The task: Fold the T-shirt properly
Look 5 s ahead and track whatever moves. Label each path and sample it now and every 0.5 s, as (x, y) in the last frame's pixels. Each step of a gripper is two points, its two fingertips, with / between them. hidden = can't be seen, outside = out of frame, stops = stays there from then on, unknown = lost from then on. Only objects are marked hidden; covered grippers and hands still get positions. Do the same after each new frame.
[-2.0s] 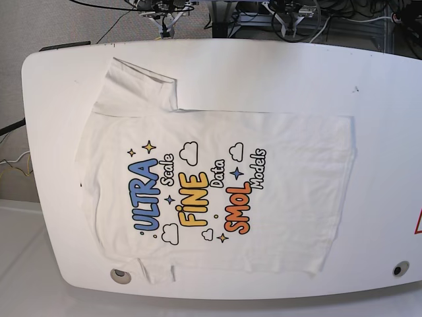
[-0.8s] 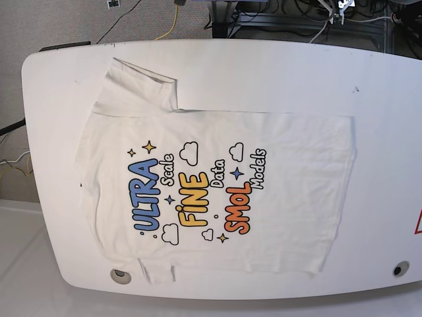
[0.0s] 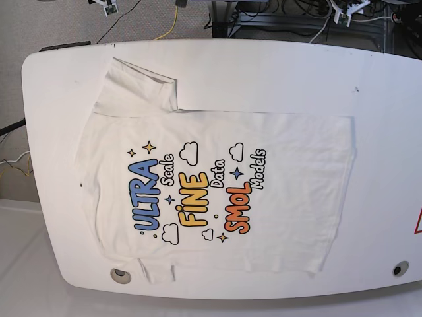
robot's left gripper: (341, 17)/(325, 12) (360, 30)/(341, 20) (350, 41)/(330, 27) (343, 71)/(323, 53) (349, 85)/(330, 67) (356, 112)/(336, 94) (350, 106)/(331, 88) (340, 114)/(322, 96) (341, 120)/(320, 104) (347, 131)/(326, 115) (363, 151)/(342, 133)
robot's right gripper: outside outside/(84, 1) (95, 12)/(78, 14) (75, 39)/(58, 39) (49, 63)/(32, 63) (37, 82)/(20, 80) (58, 79)/(41, 82) (43, 97)/(26, 103) (45, 99)/(29, 106) (60, 102)/(47, 113) (63, 111)/(50, 122)

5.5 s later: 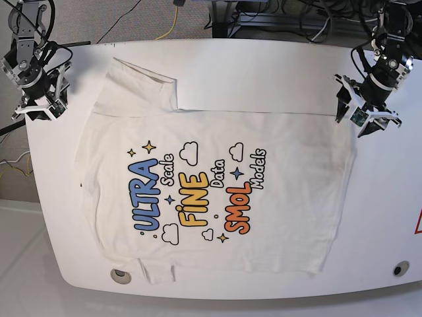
robot's left gripper: (357, 134)/(341, 122) (339, 125)/(321, 109) (331, 137)/(315, 119) (334, 131)/(317, 113) (333, 128)/(316, 111) (342, 124)/(325, 109) (344, 125)/(327, 108) (335, 121)/(318, 105) (324, 124)/(307, 110) (327, 130)/(310, 117) (323, 132)/(310, 121)
robot's right gripper: (61, 108)/(48, 119) (65, 107)/(52, 119) (63, 110)/(49, 122) (62, 110)/(48, 122) (63, 111)/(50, 123) (64, 114)/(51, 125) (64, 118)/(51, 129) (66, 121)/(54, 132) (65, 125)/(53, 137) stops

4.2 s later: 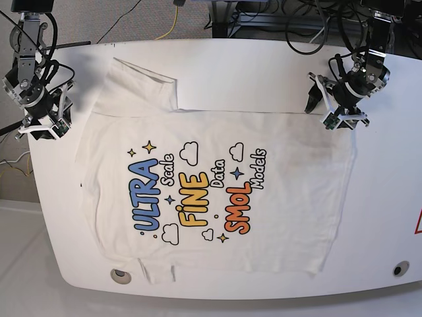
robot's left gripper: (325, 128)/(308, 114) (327, 132)/(310, 119) (324, 133)/(309, 122) (318, 131)/(317, 130) (332, 137)/(319, 128) (328, 128)/(327, 128) (325, 129)/(325, 128) (325, 128)/(325, 128) (326, 129)/(325, 129) (325, 128)/(325, 128) (324, 126)/(323, 126)
robot's right gripper: (65, 127)/(53, 138) (66, 126)/(53, 137) (65, 127)/(52, 138) (67, 128)/(54, 139) (86, 119)/(74, 131) (73, 122)/(61, 134) (97, 108)/(87, 121) (105, 113)/(94, 125) (109, 111)/(104, 119) (109, 116)/(106, 121) (92, 123)/(92, 123)

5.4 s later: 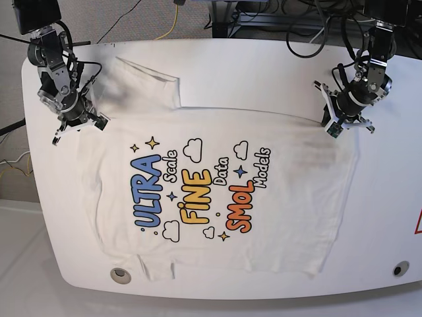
white printed T-shirt: (210, 180) (212, 173) (218, 154) (218, 152) (217, 152) (217, 153) (219, 152) stops
robot's left gripper: (324, 125)/(323, 125) (327, 119)/(327, 118) (341, 105)/(341, 104) (342, 102)/(342, 102) (338, 109)/(337, 109) (343, 122)/(342, 122) (347, 112)/(343, 110) (346, 111)/(341, 107) (346, 109)/(342, 105) (378, 126)/(373, 124) (412, 126)/(407, 125)
robot's right gripper: (84, 126)/(84, 126) (85, 111)/(85, 111) (65, 91)/(64, 91) (66, 83)/(66, 83) (79, 87)/(79, 87) (74, 111)/(74, 111) (94, 80)/(72, 96) (127, 53)/(106, 70) (136, 66)/(116, 82) (136, 76)/(116, 92) (136, 76)/(116, 92)

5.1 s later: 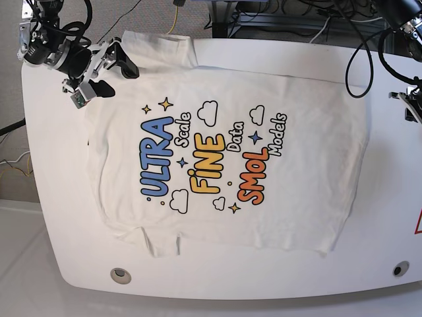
robot's left gripper: (412, 122)/(407, 121) (414, 114)/(396, 111) (407, 111)/(389, 107) (391, 114)/(374, 111) (387, 121)/(370, 120) (386, 114)/(370, 114) (391, 100)/(377, 102) (385, 97)/(373, 101) (378, 104)/(365, 107) (364, 106)/(351, 109) (364, 103)/(352, 106)

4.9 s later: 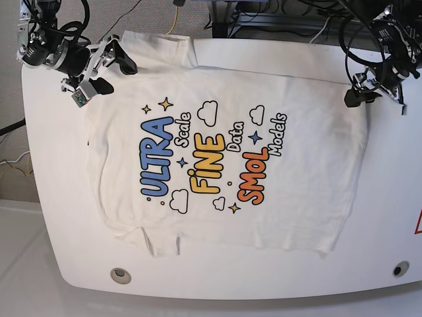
robot's left gripper: (364, 105)/(351, 108) (367, 104)/(354, 107) (356, 112)/(344, 115) (352, 110)/(351, 110) stops
robot's right gripper: (134, 73)/(114, 89) (134, 72)/(113, 89) (132, 71)/(112, 86) (132, 71)/(112, 86) (131, 80)/(110, 93) (107, 94)/(85, 99) (90, 100)/(70, 97) (102, 86)/(85, 79) (103, 82)/(88, 75) (117, 82)/(102, 76) (123, 83)/(108, 77)

